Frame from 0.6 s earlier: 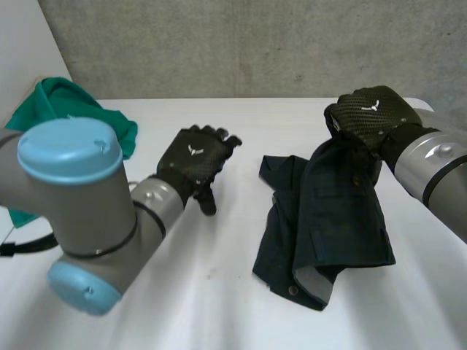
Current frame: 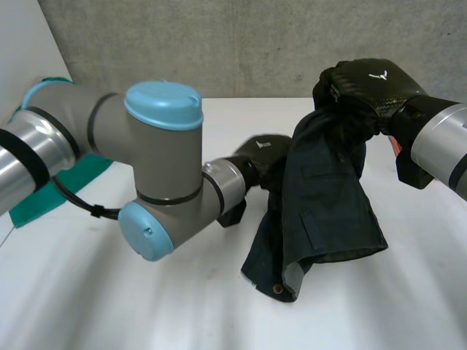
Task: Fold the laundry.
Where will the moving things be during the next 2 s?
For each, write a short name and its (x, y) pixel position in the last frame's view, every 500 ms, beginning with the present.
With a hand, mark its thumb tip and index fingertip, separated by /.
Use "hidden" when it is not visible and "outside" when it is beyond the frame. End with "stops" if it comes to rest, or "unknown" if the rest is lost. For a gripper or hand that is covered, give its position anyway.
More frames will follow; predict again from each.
dark navy shorts: (315, 204) (303, 219) (284, 205) (251, 149) (247, 206)
left black-gloved robot hand: (279, 199)/(301, 160) (225, 171)/(232, 142) (214, 154)/(221, 123) (172, 124)/(179, 87) (147, 227)/(158, 156)
right black-gloved robot hand: (336, 122)/(320, 107) (371, 214)/(369, 152) (309, 210)/(304, 195) (309, 83)/(303, 61) (299, 181)/(277, 120)

